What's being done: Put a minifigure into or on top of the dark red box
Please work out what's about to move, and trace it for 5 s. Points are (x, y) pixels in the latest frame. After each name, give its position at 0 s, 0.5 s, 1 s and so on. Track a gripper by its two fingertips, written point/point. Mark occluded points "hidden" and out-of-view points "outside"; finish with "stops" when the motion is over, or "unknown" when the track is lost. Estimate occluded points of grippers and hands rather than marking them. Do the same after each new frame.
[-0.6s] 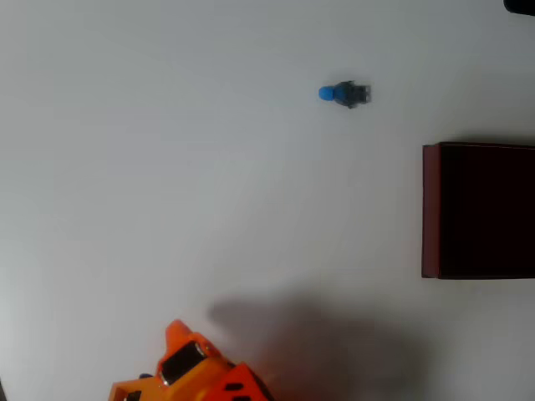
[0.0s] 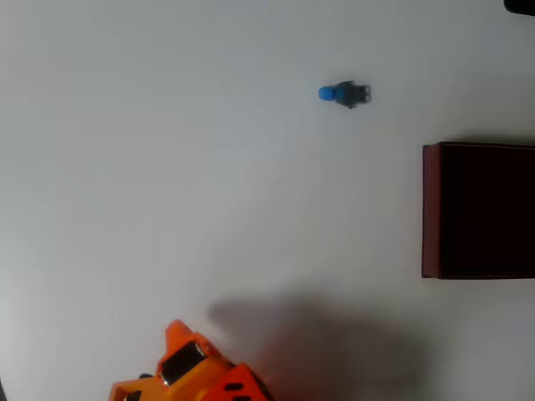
gripper: (179, 324)/(179, 324) (179, 324)/(179, 324) (177, 312)/(177, 286) (212, 257)/(209, 219) (261, 189)/(261, 152) (289, 145)/(290, 112) (299, 113)/(299, 83) (327, 110)/(328, 79) (325, 112)/(326, 82) (322, 113)/(323, 86) (330, 111)/(331, 86)

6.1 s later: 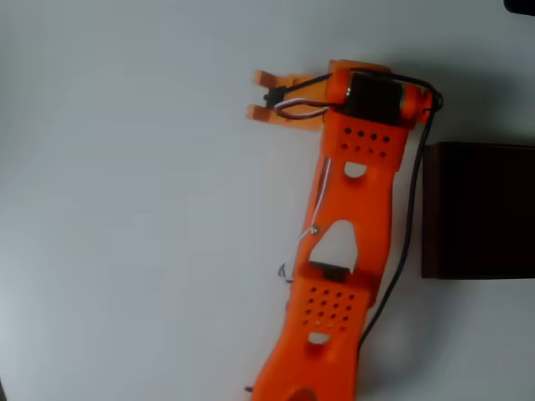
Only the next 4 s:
gripper: (343, 115)/(344, 108) (410, 127)/(413, 119) (492, 186)/(497, 180) (476, 199)/(497, 175) (386, 248)/(407, 217) (259, 298)/(266, 275) (222, 311)/(220, 302) (207, 311)/(207, 311) (189, 321)/(189, 321)

